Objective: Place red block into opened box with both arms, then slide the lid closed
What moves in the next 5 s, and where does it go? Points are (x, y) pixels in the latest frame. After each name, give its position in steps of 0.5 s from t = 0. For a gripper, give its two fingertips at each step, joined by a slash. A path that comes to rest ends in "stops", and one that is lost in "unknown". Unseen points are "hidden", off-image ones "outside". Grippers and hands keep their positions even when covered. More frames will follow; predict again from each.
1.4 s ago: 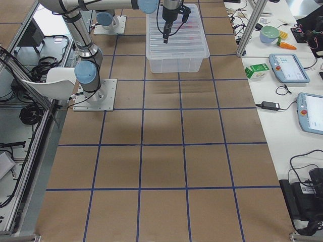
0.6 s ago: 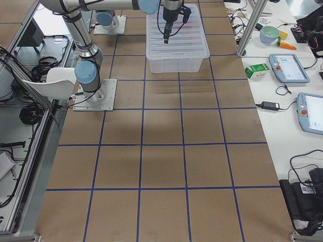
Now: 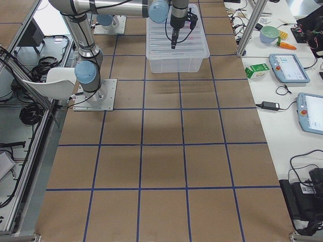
clear plastic box lid: (175, 29) (175, 29) (175, 29) (175, 30) (176, 32) (176, 35) (176, 38) (177, 40) (177, 43) (177, 46) (177, 46)
robot's left gripper: outside outside outside outside outside outside outside outside outside outside (170, 2)/(177, 5)
robot's right gripper: (175, 39)/(173, 49) (181, 48)/(180, 58) (182, 55)/(180, 65) (183, 58)/(181, 68) (184, 59)/(183, 69) (186, 64)/(184, 74) (186, 66)/(185, 77) (186, 70)/(185, 81) (186, 74)/(185, 85) (187, 76)/(185, 87) (187, 77)/(185, 88)

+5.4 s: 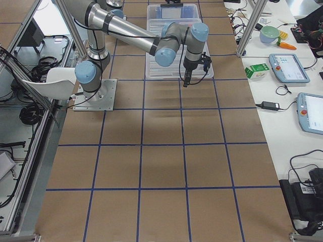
robot's left gripper: (169, 7)/(176, 10) (170, 11)/(177, 13) (171, 13)/(176, 14) (172, 10)/(175, 11) outside outside (178, 8)/(178, 10) (175, 14)/(175, 16) (172, 16)/(173, 18) (173, 12)/(175, 17) outside/(176, 4)
robot's right gripper: (187, 75)/(185, 86) (186, 71)/(184, 82) (179, 57)/(177, 68) (171, 46)/(169, 57) (169, 40)/(167, 51) (170, 48)/(168, 59) (170, 53)/(168, 64) (168, 46)/(166, 57) (166, 38)/(163, 49) stops

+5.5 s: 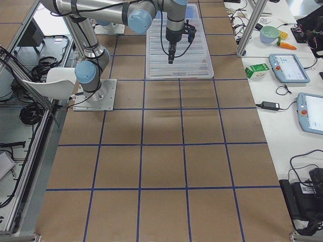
clear plastic box lid: (177, 46) (177, 46) (177, 46) (177, 45) (177, 42) (176, 38) (176, 34) (175, 29) stops
robot's right gripper: (172, 52)/(171, 63) (178, 72)/(179, 84) (180, 82)/(181, 95) (179, 82)/(180, 94) (180, 77)/(180, 89) (180, 69)/(180, 80) (180, 62)/(178, 73) (182, 60)/(181, 70) (181, 48)/(180, 58) (171, 34)/(169, 44) (168, 33)/(166, 42)

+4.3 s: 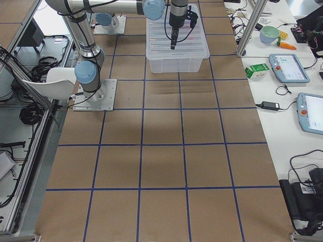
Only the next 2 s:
robot's right gripper: (174, 39)/(173, 49) (168, 32)/(167, 42) stops

